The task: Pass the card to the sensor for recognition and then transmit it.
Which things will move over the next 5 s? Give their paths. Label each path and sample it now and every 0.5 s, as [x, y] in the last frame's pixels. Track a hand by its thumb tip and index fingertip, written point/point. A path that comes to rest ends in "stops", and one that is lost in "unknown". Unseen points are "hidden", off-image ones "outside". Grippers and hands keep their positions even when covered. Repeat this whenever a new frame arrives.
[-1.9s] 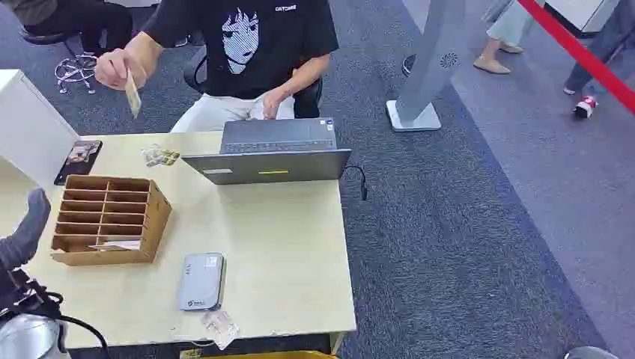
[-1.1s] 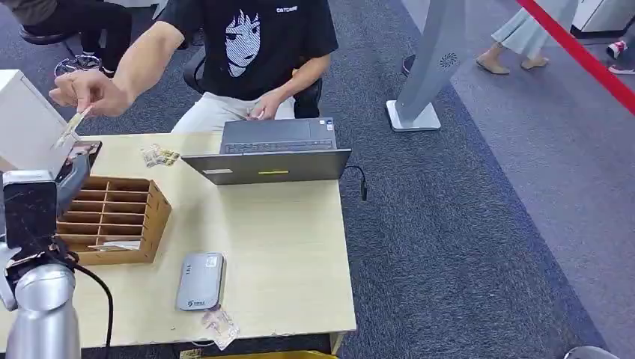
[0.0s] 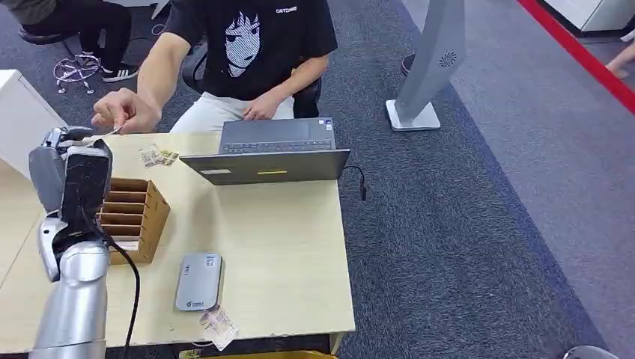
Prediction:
yellow printed card: [97, 137] [96, 137] [100, 141] [155, 177] [181, 219] [188, 239] [191, 249] [193, 258] [194, 266] [191, 270] [189, 272]
robot hand: [98, 142]/[90, 132] [93, 145]/[83, 136] [97, 149]/[89, 139] [147, 182]/[141, 173] [171, 220]/[167, 211] [181, 241]/[178, 232] [184, 251]/[181, 242] [185, 260]/[183, 252] [186, 268]/[184, 259] [183, 272]/[182, 262] [181, 274]/[180, 264]
human hand on the left: [121, 130]/[114, 128] [121, 136]/[105, 135] [124, 174]/[114, 171] [117, 164]/[110, 166] [104, 158]/[98, 161] [100, 157]/[95, 160] stops
human hand on the right: [244, 109]/[245, 119] [247, 109]/[247, 119] [244, 109]/[245, 119] [248, 111]/[250, 121] [241, 109]/[243, 120] [239, 109]/[240, 120] [253, 111]/[256, 119] [271, 113]/[276, 119] [285, 114]/[291, 118] [281, 113]/[288, 117] [276, 113]/[283, 118]

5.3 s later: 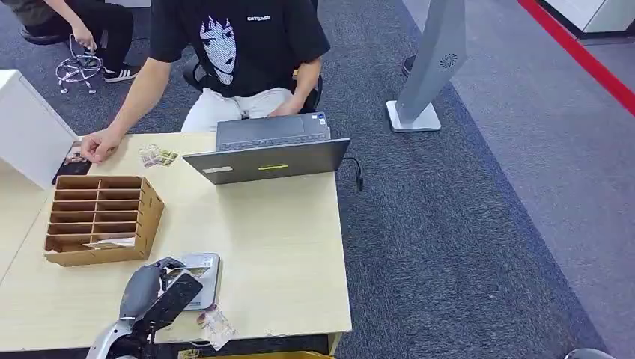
yellow printed card: [188, 273] [168, 282] [136, 284] [103, 263] [62, 218] [39, 189] [35, 175] [33, 174] [140, 151] [162, 152] [159, 152]
tan printed card: [104, 245] [106, 245] [107, 245] [108, 245] [109, 244] [108, 245] [105, 246] [93, 252] stops
silver card reader: [197, 282] [197, 282] [186, 287] [180, 290] [181, 289] [180, 289] [179, 291] [168, 296] stops
robot hand: [180, 275]/[179, 265] [161, 285]/[159, 275] [128, 287]/[125, 279] [95, 269]/[90, 260] [55, 224]/[48, 216] [32, 194]/[26, 186] [27, 181]/[22, 172] [25, 181]/[20, 171] [61, 195]/[3, 181] [67, 204]/[0, 195] [65, 231]/[0, 224]
human hand on the left: [98, 157]/[93, 160] [100, 157]/[95, 160] [101, 158]/[96, 161] [102, 158]/[97, 161] [109, 157]/[103, 160] [93, 159]/[87, 158] [61, 164]/[54, 155] [55, 163]/[46, 156] [140, 140]/[135, 144] [139, 149]/[134, 154] [142, 152]/[133, 160]
human hand on the right: [271, 114]/[279, 119] [277, 113]/[282, 119] [281, 113]/[286, 118] [302, 112]/[313, 119] [317, 113]/[330, 121] [316, 113]/[329, 121] [315, 113]/[327, 121] [295, 109]/[319, 120] stops

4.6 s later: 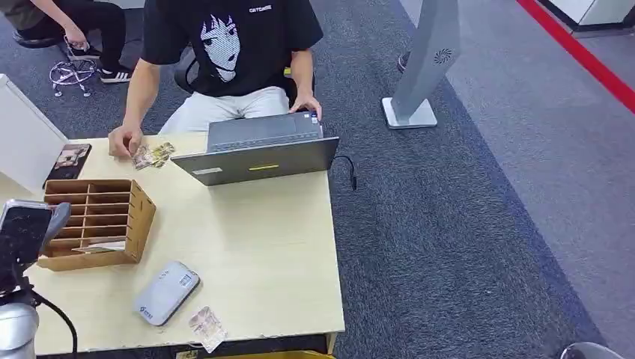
yellow printed card: [162, 153] [159, 151] [160, 146] [163, 139] [166, 132] [205, 146] stops
small pile of printed cards: [150, 159] [151, 156] [154, 149] [160, 141] [166, 132] [205, 146] stops
robot hand: [66, 205]/[0, 198] [65, 237]/[0, 230] [59, 260]/[0, 250] [49, 276]/[0, 261] [39, 293]/[0, 273] [40, 273]/[32, 215] [46, 268]/[49, 214] [54, 270]/[57, 222] [60, 268]/[65, 223] [69, 266]/[74, 224] [85, 255]/[92, 212]
human hand on the left: [134, 152]/[128, 157] [144, 152]/[134, 160] [151, 146]/[142, 155] [158, 136]/[150, 145] [164, 126]/[159, 135] [193, 150]/[185, 155] [212, 139]/[198, 149] [179, 141]/[173, 147] [162, 148]/[156, 152] stops

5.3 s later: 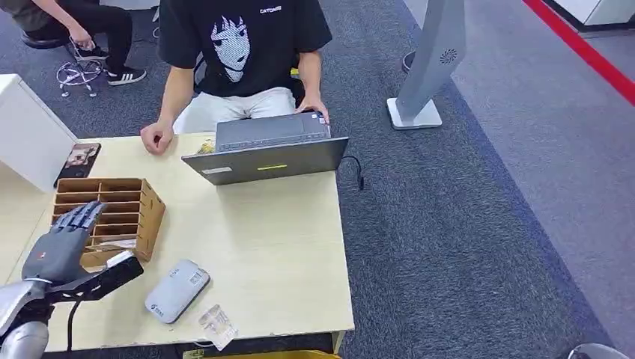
robot hand: [94, 248]/[102, 204] [107, 238]/[121, 193] [105, 239]/[119, 196] [86, 253]/[102, 211] [67, 258]/[80, 217] [57, 260]/[69, 219] [67, 257]/[80, 216] [83, 255]/[97, 215] [89, 257]/[99, 221] [88, 262]/[95, 229] [90, 261]/[99, 228]
human hand on the left: [162, 148]/[156, 152] [162, 148]/[156, 152] [162, 148]/[156, 152] [163, 148]/[157, 152] [163, 148]/[157, 152] [163, 148]/[157, 152] [163, 148]/[157, 152] [162, 148]/[156, 152] [160, 148]/[153, 153] [156, 148]/[147, 154] [144, 161]/[122, 166]

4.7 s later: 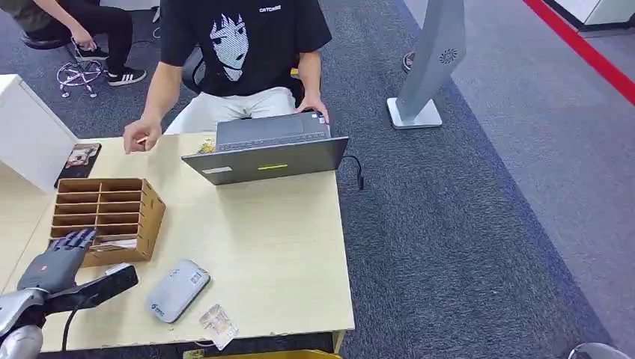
tan printed card: [105, 247] [105, 247] [105, 247] [107, 249] [107, 251] [110, 257] [102, 223] [88, 199] [77, 183] [67, 167] [71, 163]
robot hand: [88, 263]/[95, 231] [92, 260]/[101, 225] [93, 259]/[104, 224] [95, 257]/[100, 241] [95, 258]/[99, 248] [95, 261]/[99, 251] [91, 225]/[96, 215] [76, 201]/[82, 190] [65, 185]/[70, 174] [56, 171]/[61, 160] [63, 170]/[63, 156]
human hand on the left: [148, 147]/[128, 152] [141, 170]/[117, 175] [140, 175]/[114, 179] [141, 176]/[115, 179] [141, 177]/[114, 181] [151, 172]/[140, 174] [156, 172]/[149, 176] [157, 173]/[150, 177] [106, 160]/[107, 170] [42, 145]/[53, 162] [56, 148]/[61, 162]

